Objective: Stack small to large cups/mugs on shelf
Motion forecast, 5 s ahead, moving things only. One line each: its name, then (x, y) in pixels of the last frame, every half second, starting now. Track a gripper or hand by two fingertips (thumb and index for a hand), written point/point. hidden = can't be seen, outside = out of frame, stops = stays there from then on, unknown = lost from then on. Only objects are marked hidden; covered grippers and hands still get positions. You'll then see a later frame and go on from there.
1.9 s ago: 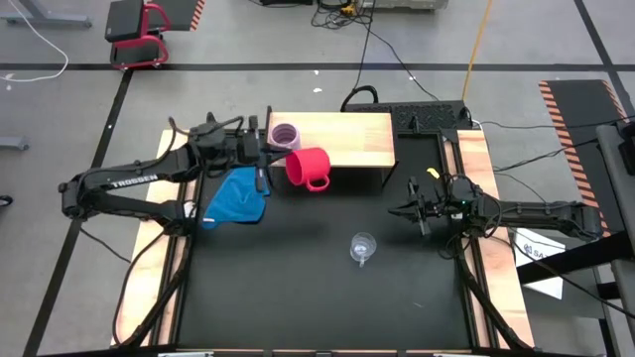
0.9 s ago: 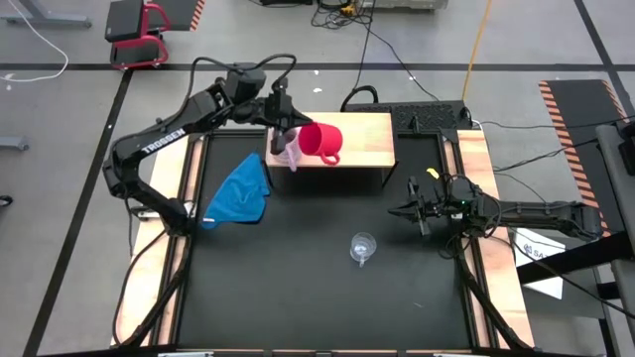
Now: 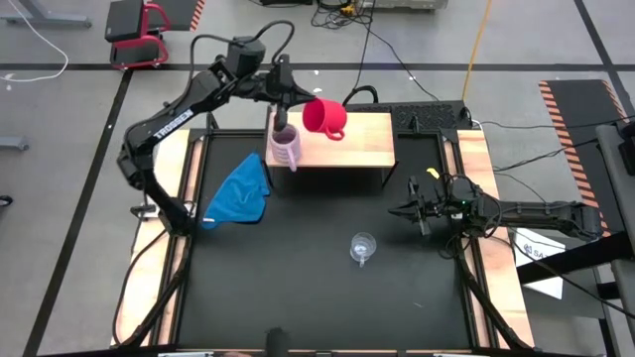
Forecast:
red mug: (324, 117) (338, 120) (328, 128) (324, 136) (324, 143) (328, 147) (341, 127) (336, 109) (324, 117) (321, 128) (320, 136)
left gripper: (316, 100)/(317, 97) (330, 103)/(333, 100) (323, 112)/(325, 109) (320, 120)/(322, 117) (321, 128)/(324, 125) (326, 132)/(329, 129) (335, 111)/(338, 108) (329, 94)/(331, 91) (319, 103)/(321, 100) (318, 113)/(321, 110) (318, 121)/(321, 118)
human hand: outside (290, 347)/(256, 338) (281, 353)/(250, 341) (278, 355)/(251, 344) (279, 355)/(255, 347) (282, 355)/(260, 350) (291, 351)/(267, 345) (289, 348)/(258, 335) (276, 353)/(250, 332) (273, 349)/(257, 331) (274, 346)/(261, 332)

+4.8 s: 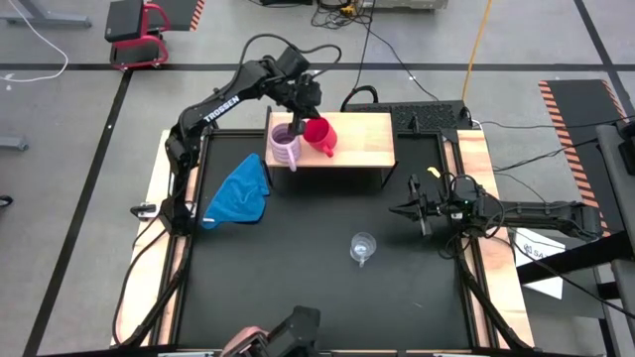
red mug: (319, 135) (320, 137) (319, 138) (316, 139) (318, 139) (320, 141) (321, 143) (321, 143) (327, 139) (335, 135) (340, 132)
left gripper: (317, 120)/(320, 117) (318, 122)/(321, 119) (317, 123)/(320, 120) (315, 124)/(317, 121) (318, 124)/(321, 121) (322, 126)/(325, 123) (323, 128)/(326, 125) (323, 128)/(326, 125) (322, 130)/(328, 123) stops
human hand: (271, 347)/(261, 330) (278, 345)/(261, 334) (281, 343)/(260, 336) (279, 342)/(257, 335) (285, 339)/(263, 332) (294, 343)/(269, 336) (298, 347)/(272, 341) stops

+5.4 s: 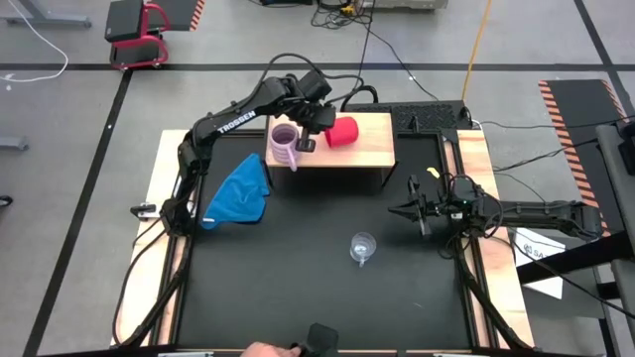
left gripper: (320, 135)/(333, 120) (316, 137)/(332, 123) (319, 140)/(330, 122) (328, 136)/(334, 119) (325, 133)/(332, 119) (321, 131)/(328, 118) (321, 132)/(327, 118) (323, 132)/(329, 119) (326, 133)/(331, 119) (328, 131)/(332, 119) (330, 126)/(333, 119)

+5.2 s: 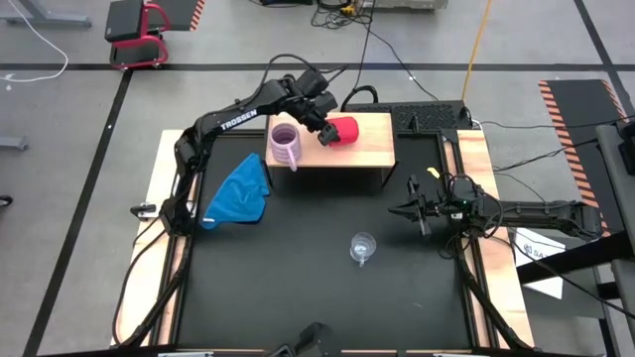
red mug: (341, 130) (340, 123) (329, 128) (326, 124) (330, 127) (334, 130) (331, 132) (331, 137) (326, 130) (330, 131) (331, 133)

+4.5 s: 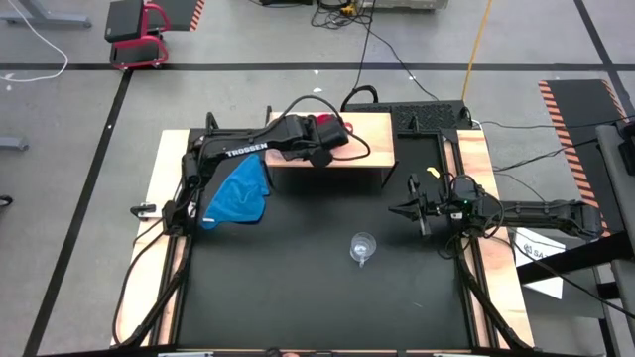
red mug: (330, 131) (331, 133) (332, 135) (333, 144) (326, 119) (307, 58) (316, 48) (325, 70) (329, 103) (335, 131) (334, 138)
left gripper: (334, 129)/(337, 127) (336, 131)/(339, 130) (337, 133)/(340, 132) (337, 142)/(340, 140) (321, 110)/(323, 107) (296, 49)/(297, 45) (303, 38)/(304, 34) (315, 60)/(317, 57) (325, 95)/(327, 92) (334, 123)/(337, 120) (335, 131)/(338, 128)

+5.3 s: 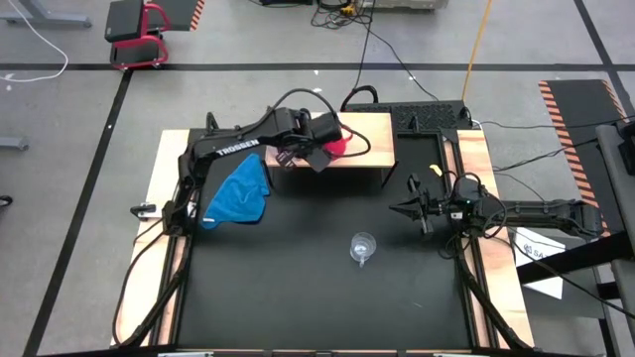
red mug: (331, 140) (330, 137) (332, 140) (332, 140) (331, 139) (331, 151) (329, 158) (324, 185) (312, 212) (295, 228) (284, 233)
left gripper: (333, 134)/(336, 131) (334, 134)/(337, 132) (336, 139)/(339, 137) (336, 139)/(339, 137) (336, 138)/(339, 137) (335, 149)/(338, 147) (334, 157)/(337, 155) (329, 186)/(332, 185) (316, 212)/(318, 211) (297, 225)/(300, 223) (286, 230)/(289, 228)

